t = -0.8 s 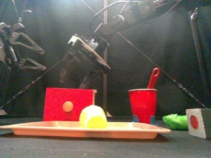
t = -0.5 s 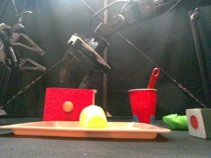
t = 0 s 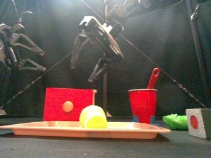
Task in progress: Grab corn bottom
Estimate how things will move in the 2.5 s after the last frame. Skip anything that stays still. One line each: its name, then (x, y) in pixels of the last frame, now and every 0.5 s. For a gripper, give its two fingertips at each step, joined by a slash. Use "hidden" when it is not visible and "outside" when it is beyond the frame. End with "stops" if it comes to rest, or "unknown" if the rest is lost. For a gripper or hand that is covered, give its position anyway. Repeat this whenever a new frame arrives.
yellow toy corn: (93, 117) (93, 117) (93, 117) (97, 118) (103, 118) (109, 118)
peach plastic tray: (85, 130) (85, 130) (85, 130) (86, 130) (88, 129) (90, 129)
right gripper: (73, 68)/(90, 81) (92, 71)/(111, 86) (87, 92)/(116, 108) (84, 106)/(119, 119) (84, 114)/(121, 122) (84, 122)/(123, 125)

